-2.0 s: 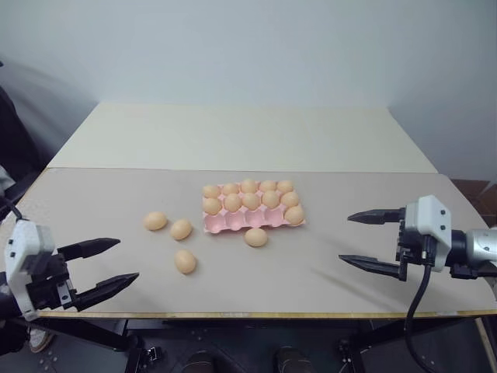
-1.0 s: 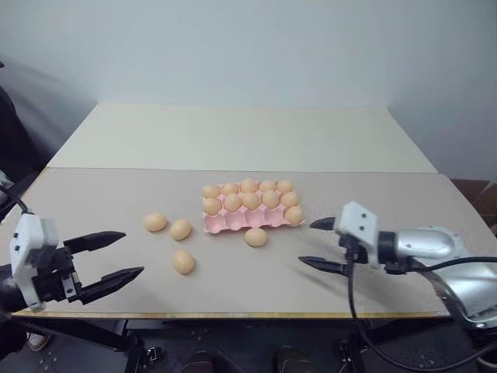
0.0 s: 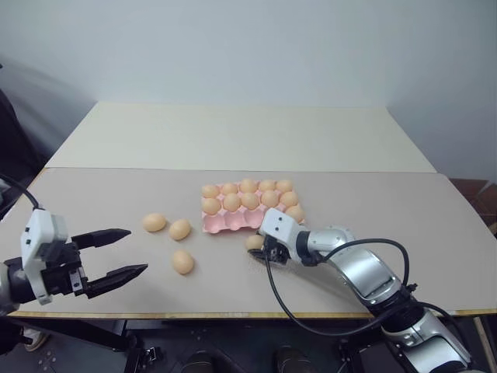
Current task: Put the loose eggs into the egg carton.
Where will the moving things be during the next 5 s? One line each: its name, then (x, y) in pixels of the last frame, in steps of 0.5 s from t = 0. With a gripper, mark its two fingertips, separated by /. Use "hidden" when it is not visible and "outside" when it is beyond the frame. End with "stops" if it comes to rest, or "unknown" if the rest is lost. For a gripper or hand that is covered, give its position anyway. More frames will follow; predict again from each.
brown egg: (256, 243) (257, 215) (269, 216) (269, 216) (271, 217) (272, 217) (276, 217) stops
brown egg: (182, 262) (182, 262) (179, 264) (179, 264) (180, 263) (182, 262) (188, 247) (218, 205) (255, 202) (256, 216) (256, 216)
left gripper: (131, 232)/(148, 265) (132, 232)/(148, 267) (133, 232)/(149, 267) (126, 234)/(141, 267) (134, 236)/(149, 268) (173, 243)/(188, 268) (180, 240)/(194, 256) (210, 198)/(225, 214) (249, 194)/(261, 211) (255, 191)/(267, 219) (173, 189)/(188, 221)
right gripper: (257, 232)/(248, 251) (259, 204)/(248, 219) (268, 204)/(256, 215) (313, 208)/(306, 236) (338, 210)/(334, 248) (335, 210)/(330, 248) (334, 212)/(329, 250) (333, 209)/(327, 248) (333, 210)/(325, 248) stops

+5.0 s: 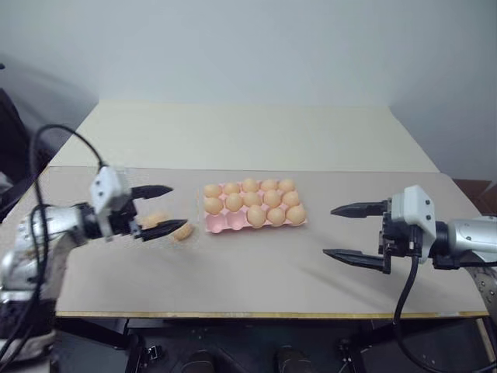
brown egg: (156, 221) (158, 221) (158, 221) (158, 221) (157, 215) (151, 192) (234, 196) (235, 214) (236, 218) stops
left gripper: (173, 189)/(188, 221) (121, 223)/(141, 255) (126, 219)/(150, 247) (141, 202)/(162, 222) (154, 212)/(166, 222) (149, 189)/(163, 200) (231, 193)/(242, 207) (235, 196)/(246, 220) (176, 197)/(189, 226) (135, 211)/(152, 240) (136, 211)/(157, 236)

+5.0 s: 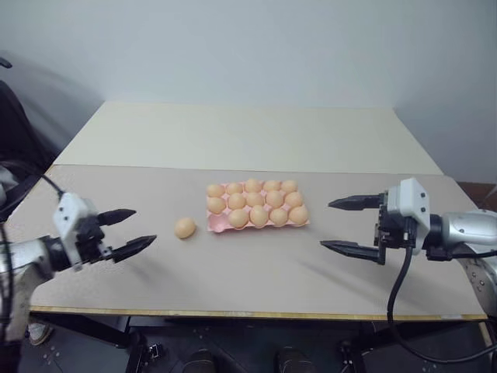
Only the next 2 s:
brown egg: (185, 228) (181, 228) (193, 211) (208, 209) (214, 217)
left gripper: (136, 211)/(157, 236) (182, 218)/(197, 238) (193, 204)/(207, 218) (186, 202)/(201, 222) (164, 213)/(180, 239)

